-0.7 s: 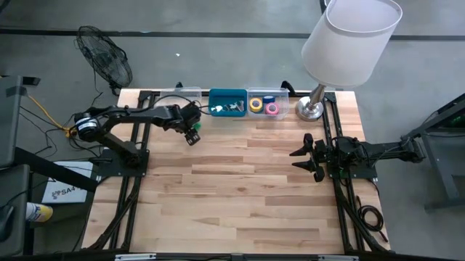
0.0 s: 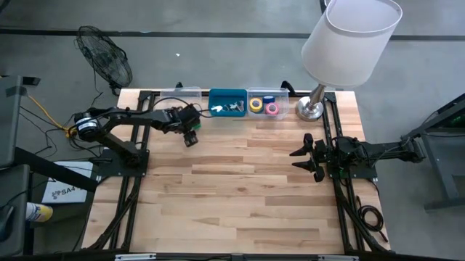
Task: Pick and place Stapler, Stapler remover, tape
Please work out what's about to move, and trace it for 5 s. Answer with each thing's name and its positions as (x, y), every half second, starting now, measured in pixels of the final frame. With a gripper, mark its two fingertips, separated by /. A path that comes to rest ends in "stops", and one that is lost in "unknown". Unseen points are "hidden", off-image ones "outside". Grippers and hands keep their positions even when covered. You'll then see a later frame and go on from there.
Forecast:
small green stapler: (196, 127) (197, 127) (197, 127) hidden hidden hidden hidden hidden hidden (187, 102) hidden
robot's left gripper: (191, 123)/(194, 132) (193, 124)/(196, 132) (196, 124)/(199, 131) (198, 129)/(199, 132) (194, 121)/(195, 124) (185, 107)/(187, 110) (187, 101)/(189, 103) (189, 101)/(192, 103) (195, 97)/(199, 103) (206, 94)/(210, 100) (213, 116)/(213, 117)

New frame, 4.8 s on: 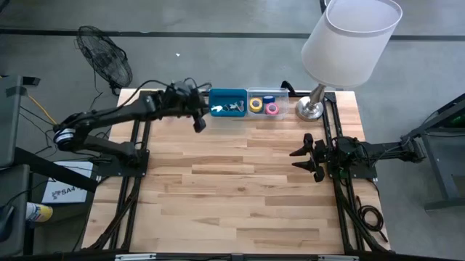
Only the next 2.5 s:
robot's left gripper: (211, 106)/(212, 109) (214, 130)/(214, 130) (194, 145)/(194, 145) (187, 147)/(187, 147) stops

